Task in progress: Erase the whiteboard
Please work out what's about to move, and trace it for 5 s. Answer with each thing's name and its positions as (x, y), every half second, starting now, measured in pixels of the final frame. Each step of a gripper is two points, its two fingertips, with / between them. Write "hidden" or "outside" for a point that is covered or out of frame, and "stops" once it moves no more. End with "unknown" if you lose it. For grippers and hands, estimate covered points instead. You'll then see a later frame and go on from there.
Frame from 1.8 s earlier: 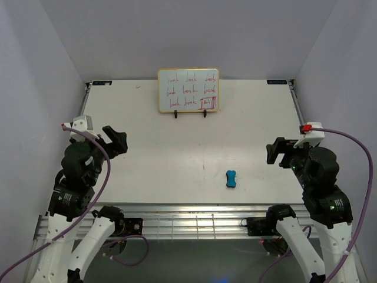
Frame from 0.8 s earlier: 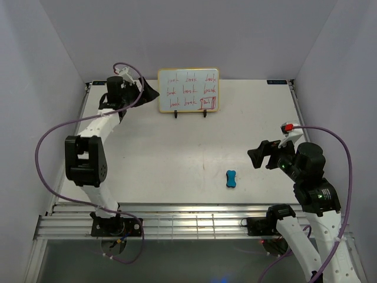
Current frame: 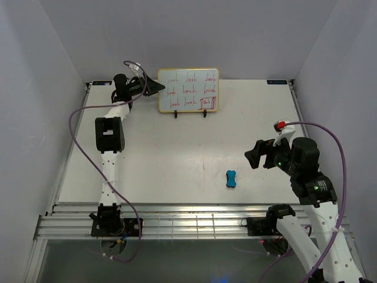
robot's left gripper: (162, 89)/(165, 87) (168, 87)/(170, 85) (166, 87)/(167, 86) (166, 88)/(167, 87) (165, 85)/(165, 84) (165, 85)/(165, 85) (166, 84)/(166, 84) (165, 87)/(165, 86) (164, 82)/(164, 82) (166, 79)/(166, 79) (165, 67)/(165, 66)

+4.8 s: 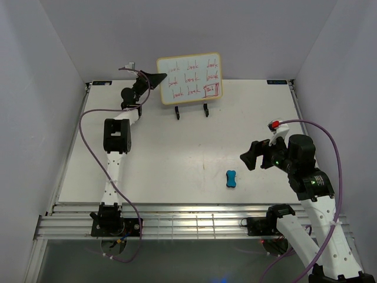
yellow-framed whiteboard: (190, 78) (192, 114) (189, 142) (176, 150) (174, 164) (176, 167) (177, 168) stops
robot's left gripper: (166, 73)/(166, 73) (168, 84)/(168, 84) (165, 128)/(166, 129) (157, 136)/(157, 137) (157, 145)/(158, 145) (159, 145)/(160, 145) (159, 149)/(160, 149) stops
robot's right gripper: (241, 155)/(260, 149) (245, 156)/(264, 151) (246, 159)/(265, 155) (240, 167)/(258, 166) (232, 177)/(250, 174) (231, 182)/(249, 181) (227, 178)/(241, 176) (228, 177)/(238, 176) (228, 174)/(238, 173) (226, 175)/(236, 174) (225, 177)/(234, 176)

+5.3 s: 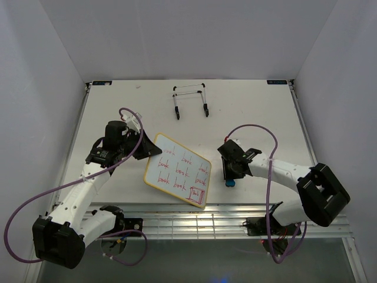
yellow-framed whiteboard: (178, 170) (178, 173) (178, 175) (178, 177) (178, 178) (178, 178) (178, 178) (178, 178) (177, 178) (177, 177) (174, 174)
blue bone-shaped eraser: (230, 179) (198, 164) (167, 150) (166, 153) (170, 156) (181, 158) (187, 162) (196, 166) (205, 171) (209, 173) (201, 173)
robot's left gripper: (160, 151)/(160, 151) (161, 153)/(161, 153) (160, 156)/(161, 156) (159, 158)/(160, 158) (159, 159)/(159, 159) (159, 159)/(159, 159) (159, 159)/(159, 159) (158, 159)/(159, 158) (159, 158)/(159, 158) (158, 157)/(159, 157) (157, 154)/(158, 154)
robot's right gripper: (226, 177)/(232, 176) (198, 158)/(203, 157) (161, 147)/(167, 145) (163, 152)/(168, 151) (168, 155)/(173, 154) (178, 158)/(183, 157) (186, 161)/(191, 160) (194, 165)/(198, 165) (203, 171)/(208, 171) (207, 173)/(212, 173) (198, 172)/(203, 171)

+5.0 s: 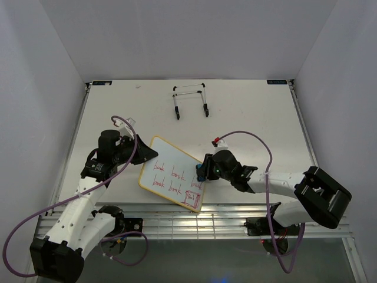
yellow-framed whiteboard: (174, 174) (172, 171) (172, 171) (172, 171) (171, 171) (170, 170) (169, 169) (168, 168) stops
blue bone-shaped eraser: (200, 173) (178, 165) (167, 163) (180, 171) (187, 171) (191, 170) (200, 178) (190, 176) (177, 174) (164, 168) (153, 162)
robot's left gripper: (157, 153)/(157, 153) (154, 151)/(155, 151) (154, 152)/(154, 152) (154, 153)/(155, 153) (152, 152)/(153, 152) (150, 152)/(151, 152) (150, 150)/(151, 150) (150, 148)/(151, 148) stops
robot's right gripper: (197, 171)/(201, 171) (173, 164)/(178, 163) (163, 162)/(168, 161) (179, 173)/(184, 172) (185, 171)/(189, 171) (188, 170)/(192, 170) (198, 178)/(203, 178) (190, 179)/(196, 178) (173, 174)/(178, 173) (156, 165)/(161, 163) (148, 162)/(153, 159)

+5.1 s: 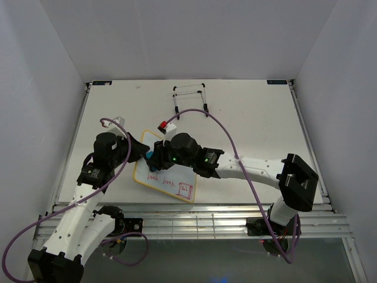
blue bone-shaped eraser: (152, 162) (153, 161) (159, 155) (164, 148) (159, 166) (150, 168) (149, 171) (156, 176) (159, 178) (157, 178) (155, 179)
robot's right gripper: (147, 162)/(152, 159) (148, 163)/(152, 160) (156, 154)/(160, 152) (160, 148)/(165, 146) (155, 170)/(159, 166) (147, 168)/(152, 165) (145, 169)/(150, 167) (151, 174)/(156, 174) (157, 177)/(163, 177) (145, 174)/(151, 173) (141, 174)/(146, 172)

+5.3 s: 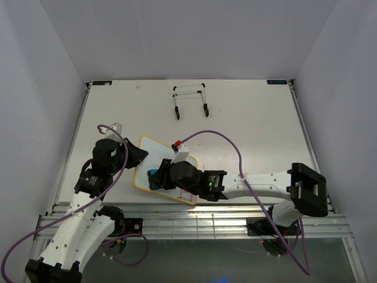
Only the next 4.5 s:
yellow-framed whiteboard: (166, 170) (165, 170) (164, 169) (163, 168) (162, 168) (161, 167) (159, 164) (157, 163) stops
blue bone-shaped eraser: (153, 179) (164, 181) (170, 179) (177, 182) (178, 187) (171, 189) (165, 185) (176, 185) (185, 183) (186, 183)
robot's left gripper: (146, 152)/(146, 152) (146, 152)/(146, 152) (144, 151)/(145, 151) (142, 151)/(143, 151) (142, 149)/(143, 149) (141, 148)/(142, 148) (137, 147)/(138, 147) (136, 147)/(137, 146) stops
robot's right gripper: (151, 179)/(156, 178) (161, 181)/(166, 181) (167, 178)/(172, 179) (176, 181)/(180, 181) (173, 188)/(178, 188) (167, 188)/(172, 187) (161, 185)/(166, 183) (173, 185)/(177, 185) (183, 182)/(188, 182) (181, 182)/(186, 181)

